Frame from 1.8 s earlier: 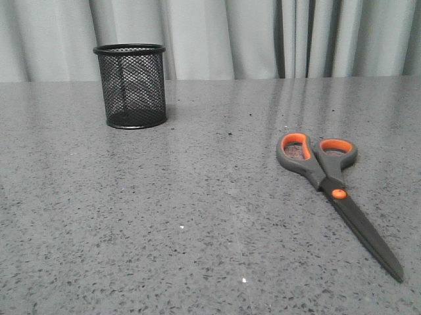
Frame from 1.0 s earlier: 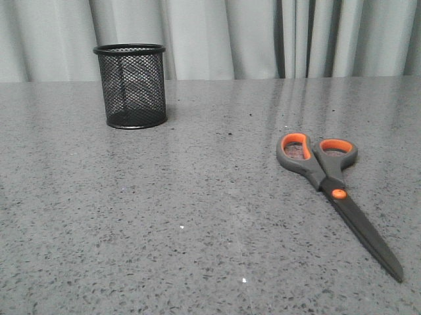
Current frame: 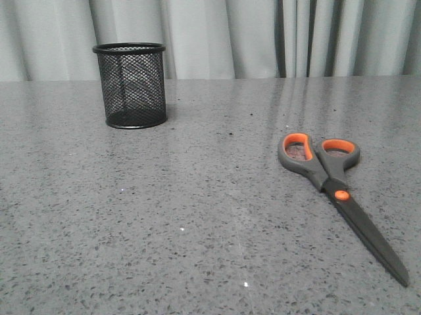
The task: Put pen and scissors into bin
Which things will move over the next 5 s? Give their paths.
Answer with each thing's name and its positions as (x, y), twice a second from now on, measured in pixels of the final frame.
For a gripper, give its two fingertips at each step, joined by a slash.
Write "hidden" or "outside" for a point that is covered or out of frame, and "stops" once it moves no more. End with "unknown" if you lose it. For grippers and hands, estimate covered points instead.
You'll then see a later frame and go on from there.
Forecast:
pink pen: hidden hidden hidden hidden hidden hidden hidden (136, 9) (130, 52) (128, 73) (128, 73)
robot's left gripper: outside outside outside outside outside outside outside (133, 11)/(138, 9) (129, 28)/(146, 21) outside outside
robot's right gripper: outside outside outside outside outside outside outside outside outside outside (320, 69)/(358, 73)

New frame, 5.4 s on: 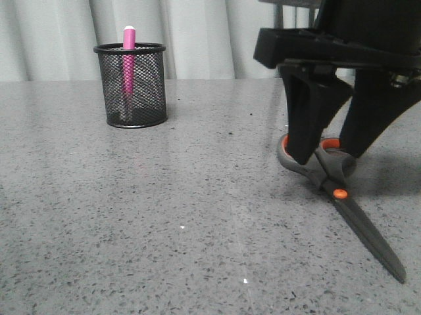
pink pen: (128, 73) (128, 73) (128, 73) (128, 73) (130, 72) (133, 72) (136, 72) stops
grey and orange scissors: (337, 193) (338, 188) (337, 183) (237, 39) (187, 18) (156, 37) (125, 56) (120, 56) stops
robot's right gripper: (303, 150)/(344, 145) (307, 174)/(348, 166) (313, 176)/(333, 173) outside/(234, 3) outside outside (112, 32)/(127, 32) (93, 10)/(132, 14) outside outside outside

